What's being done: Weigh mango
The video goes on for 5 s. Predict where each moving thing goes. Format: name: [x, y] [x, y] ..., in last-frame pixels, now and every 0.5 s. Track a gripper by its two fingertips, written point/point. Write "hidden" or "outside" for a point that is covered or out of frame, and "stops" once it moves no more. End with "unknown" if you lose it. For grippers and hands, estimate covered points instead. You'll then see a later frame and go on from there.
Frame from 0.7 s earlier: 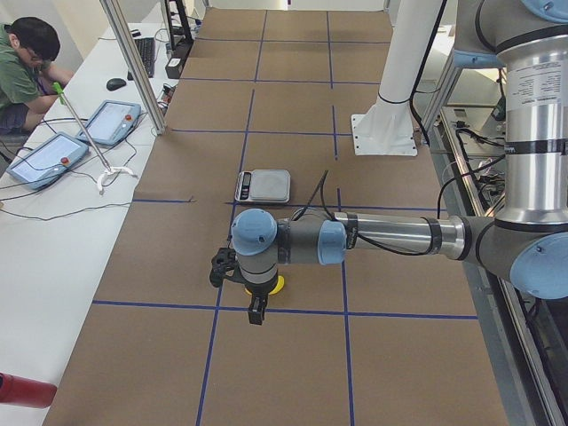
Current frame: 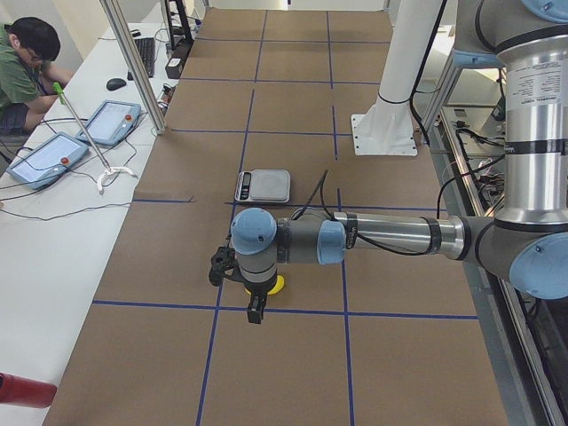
yellow mango: [264, 285] [264, 285] [264, 285] [264, 285] [264, 284] [264, 283] [261, 255] [259, 218] [262, 188] [263, 175] [262, 176]
black robot gripper: [254, 322]/[261, 311] [256, 315]/[262, 302] [259, 308]/[263, 293] [262, 301]/[264, 284] [261, 298]/[263, 281] [260, 295]/[263, 279] [255, 266]/[258, 251] [255, 228]/[256, 214] [260, 197]/[258, 184] [259, 183]/[258, 171] [255, 184]/[255, 171]

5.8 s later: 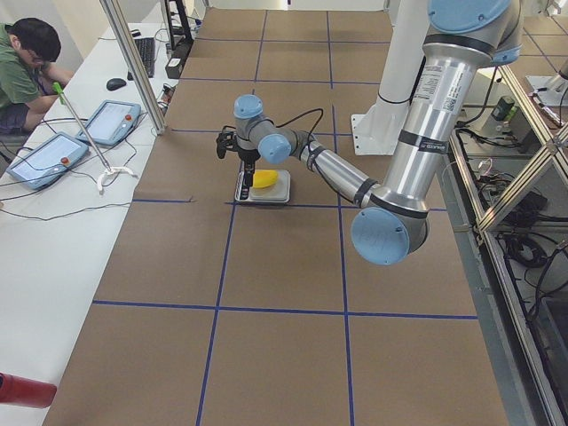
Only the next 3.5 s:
black robot gripper: [248, 185]/[250, 172] [237, 232]/[241, 221] [226, 279]/[232, 270] [217, 318]/[225, 310] [222, 322]/[230, 313] [227, 325]/[234, 316] [231, 324]/[238, 316] [234, 324]/[241, 316]

